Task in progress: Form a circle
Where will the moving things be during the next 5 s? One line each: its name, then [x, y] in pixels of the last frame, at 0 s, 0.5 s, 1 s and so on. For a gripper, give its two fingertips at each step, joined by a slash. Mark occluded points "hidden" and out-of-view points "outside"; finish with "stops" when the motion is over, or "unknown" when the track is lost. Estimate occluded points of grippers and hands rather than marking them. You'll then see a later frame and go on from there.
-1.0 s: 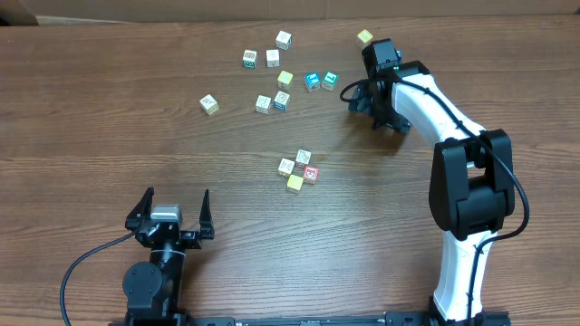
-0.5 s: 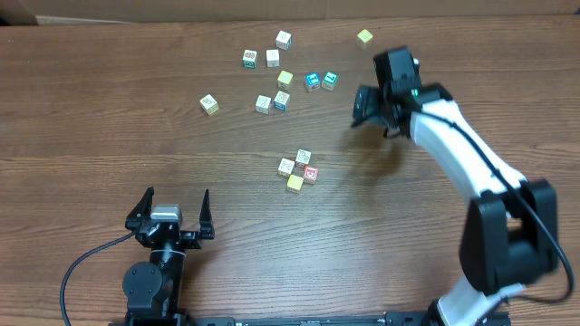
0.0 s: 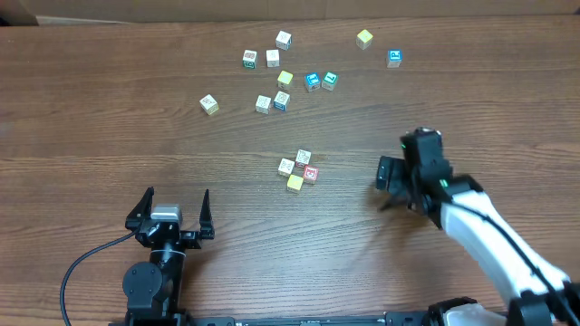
robot's right gripper: [385, 171]/[427, 176] [385, 169]/[425, 168] [378, 196]/[415, 192] [377, 208]/[414, 202] [381, 207]/[420, 200] [388, 197]/[430, 187] [395, 191]/[443, 176] stops

